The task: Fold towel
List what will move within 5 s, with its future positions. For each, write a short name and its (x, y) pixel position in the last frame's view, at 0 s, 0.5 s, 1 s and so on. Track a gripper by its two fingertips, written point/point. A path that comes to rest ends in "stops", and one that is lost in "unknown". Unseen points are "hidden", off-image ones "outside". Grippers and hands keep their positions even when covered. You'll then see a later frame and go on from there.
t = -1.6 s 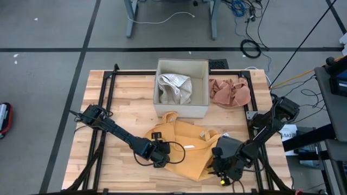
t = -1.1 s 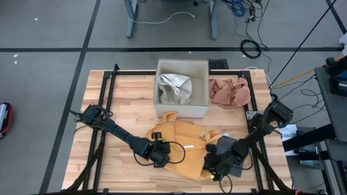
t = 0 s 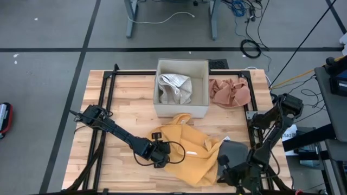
robot's right gripper: (216, 181)/(216, 181) (216, 184)/(216, 183) (204, 181)/(202, 176) (202, 181)/(201, 177) (201, 181)/(200, 177) (199, 178)/(199, 178) (201, 180)/(201, 180) (201, 181)/(198, 176) (201, 178)/(201, 178) (203, 180)/(203, 180) outside

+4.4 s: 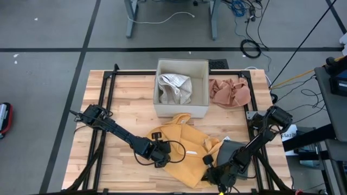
robot's right gripper: (202, 180)/(202, 180) (212, 190)/(212, 190) outside (213, 191)/(211, 186) (208, 182)/(207, 179) (212, 184)/(212, 184) (210, 193)/(207, 187) (206, 191)/(204, 187) (210, 190)/(209, 189) (215, 192)/(214, 190) outside/(210, 192)

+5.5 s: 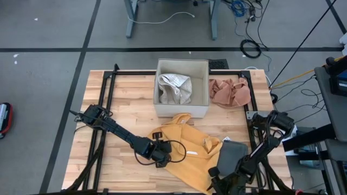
robot's left gripper: (165, 145)/(165, 150) (165, 145)/(166, 149) (166, 144)/(166, 149) (166, 143)/(166, 148) (166, 142)/(166, 147) (159, 155)/(158, 162) (149, 154)/(147, 162) (152, 154)/(151, 159) (151, 155)/(150, 155) (157, 147)/(157, 147) (147, 126)/(147, 126)
robot's right gripper: outside/(207, 191) outside/(206, 190) (209, 188)/(208, 186) (219, 180)/(219, 179) (225, 177)/(225, 177) (225, 177)/(225, 177) (225, 177)/(225, 177) (225, 177)/(225, 177) (222, 180)/(222, 180) (220, 185)/(220, 185) (240, 175)/(240, 175)

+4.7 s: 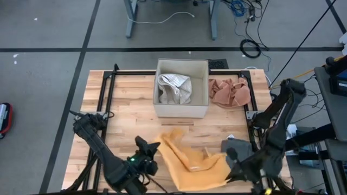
yellow towel: (192, 163) (190, 155) (191, 135) (193, 140) (191, 155) (190, 161) (189, 164) stops
robot's left gripper: (160, 142)/(160, 142) (146, 119)/(146, 119) (149, 98)/(149, 98) (150, 132)/(150, 132) (146, 150)/(146, 150) (149, 166)/(149, 167) (149, 180)/(148, 183) (145, 180)/(145, 183) (147, 180)/(147, 183) (153, 185)/(152, 189) (155, 186)/(154, 189)
robot's right gripper: (226, 182)/(226, 182) (243, 166)/(242, 166) (241, 136)/(241, 135) (246, 153)/(246, 153) (236, 174)/(235, 174) (225, 189)/(222, 186) (226, 188)/(222, 182) (222, 166)/(220, 160) (225, 159)/(225, 154) stops

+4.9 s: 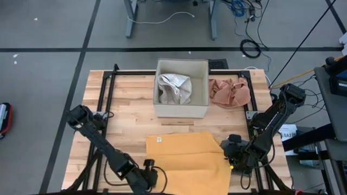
robot's left gripper: (156, 184)/(155, 187) (156, 185)/(156, 188) (160, 176)/(160, 179) (173, 155)/(172, 158) (185, 152)/(183, 159) (179, 160)/(176, 166) (166, 161)/(164, 165) (159, 158)/(157, 161) (153, 159)/(152, 162) (147, 156)/(146, 159) (144, 159)/(144, 159)
robot's right gripper: (225, 158)/(225, 153) (227, 158)/(227, 153) (228, 158)/(228, 158) (222, 163)/(222, 163) (220, 164)/(220, 164) (222, 162)/(222, 162) (223, 161)/(223, 161) (225, 158)/(225, 158) (225, 156)/(225, 156) (226, 155)/(226, 155) (226, 153)/(226, 153)

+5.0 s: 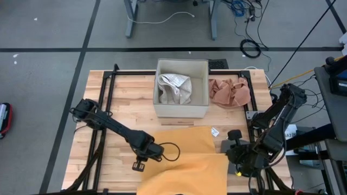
yellow towel: (182, 162) (181, 159) (180, 156) (179, 154) (179, 153) (179, 151) stops
robot's left gripper: (144, 159)/(144, 159) (133, 146)/(133, 146) (133, 141)/(133, 141) (133, 139)/(133, 139) (134, 141)/(134, 141) (134, 142)/(134, 142) (133, 138)/(133, 140) (132, 134)/(132, 138) (135, 134)/(136, 137) (164, 148)/(163, 152) (167, 145)/(166, 149)
robot's right gripper: (226, 153)/(226, 153) (220, 134)/(220, 134) (215, 125)/(215, 125) (211, 117)/(211, 117) (209, 108)/(209, 108) (211, 111)/(212, 107) (214, 136)/(214, 131) (218, 170)/(216, 165) (218, 182)/(215, 176) (220, 184)/(218, 178) (217, 177)/(215, 171)

